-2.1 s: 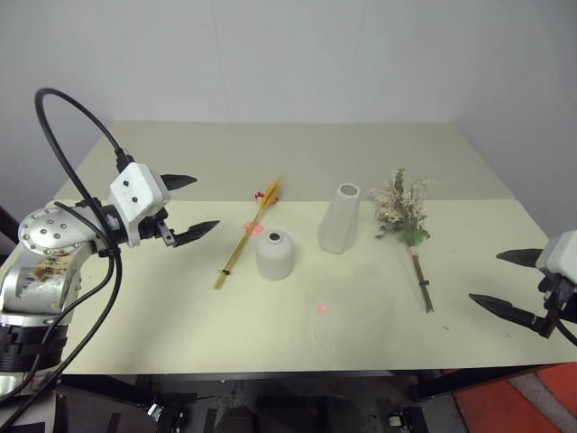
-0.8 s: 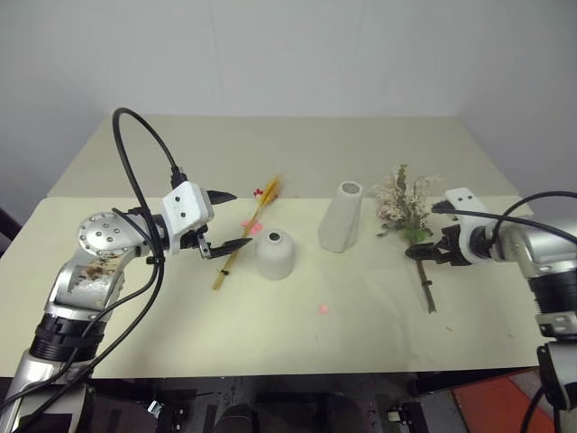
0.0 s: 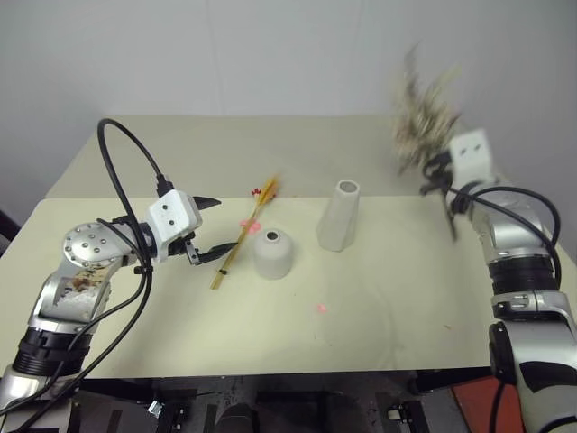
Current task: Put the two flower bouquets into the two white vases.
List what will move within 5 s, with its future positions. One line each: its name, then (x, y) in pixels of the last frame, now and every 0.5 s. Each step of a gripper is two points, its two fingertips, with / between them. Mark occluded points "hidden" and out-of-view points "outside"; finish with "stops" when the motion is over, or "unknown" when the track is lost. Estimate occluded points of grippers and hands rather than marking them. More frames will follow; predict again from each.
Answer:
pink rose and white flower bouquet: (429, 135) (454, 67) (425, 60) (404, 62) (398, 71) (392, 84) (380, 107) (366, 121) (361, 124) stops
left gripper: (222, 202)/(238, 243) (223, 200)/(239, 241) (224, 198)/(241, 239) (225, 199)/(242, 240) (225, 200)/(242, 241) (225, 199)/(242, 241) (226, 197)/(243, 239) (217, 199)/(235, 237) (207, 207)/(227, 237) (217, 216)/(239, 242) (228, 222)/(247, 246)
right gripper: (428, 163)/(423, 170) (447, 101)/(440, 104) (409, 90)/(401, 90) (382, 89)/(373, 89) (376, 104)/(367, 104) (371, 117)/(360, 117) (367, 137)/(343, 131) (384, 167)/(347, 175) (410, 190)/(378, 213) (425, 193)/(393, 217) (438, 194)/(403, 217)

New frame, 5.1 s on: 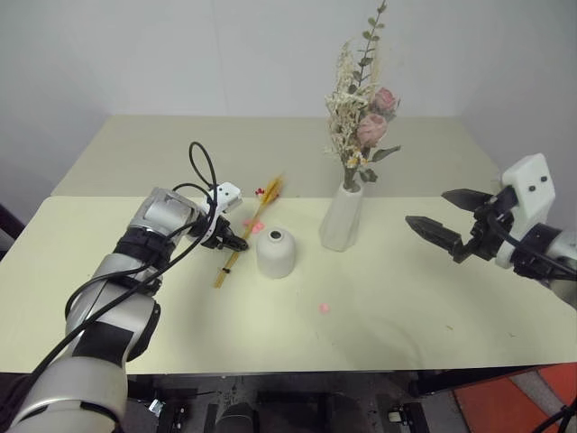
yellow wheat bouquet with small flowers: (250, 229) (252, 195) (225, 40) (252, 67) (284, 99) (295, 119) (300, 129) (302, 135) (303, 139) (305, 144) (305, 149)
left gripper: (230, 223)/(249, 247) (238, 209)/(243, 214) (235, 72)/(241, 75) (261, 105)/(265, 108) (285, 149)/(290, 152) (291, 166)/(296, 169) (296, 174)/(300, 176) (295, 179)/(300, 183) (294, 185)/(299, 189) (295, 189)/(299, 194) (294, 196)/(298, 200)
right gripper: (441, 194)/(405, 217) (442, 194)/(406, 216) (440, 198)/(406, 223) (438, 225)/(406, 257) (439, 228)/(404, 256) (440, 227)/(405, 253) (443, 225)/(407, 251) (441, 224)/(404, 250) stops

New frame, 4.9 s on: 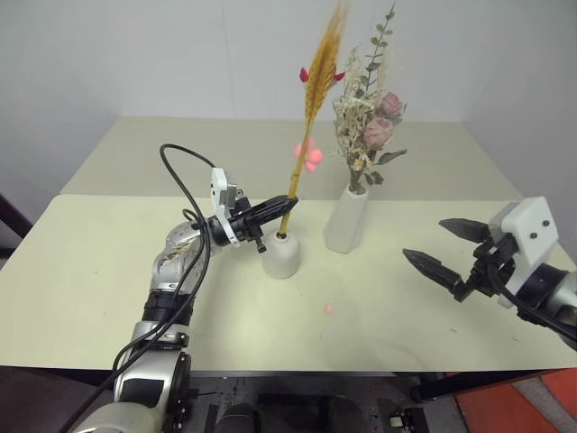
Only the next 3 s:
yellow wheat bouquet with small flowers: (305, 149) (304, 152) (307, 154) (294, 170) stops
left gripper: (294, 196)/(298, 199) (293, 197)/(298, 200) (295, 202)/(299, 206) (282, 207)/(298, 235) (227, 198)/(246, 229) (196, 174)/(220, 209) (202, 172)/(225, 208)
right gripper: (438, 222)/(402, 250) (436, 224)/(400, 252) (426, 235)/(396, 265) (426, 236)/(396, 267) (447, 241)/(416, 272) (478, 239)/(447, 272) (483, 233)/(450, 267)

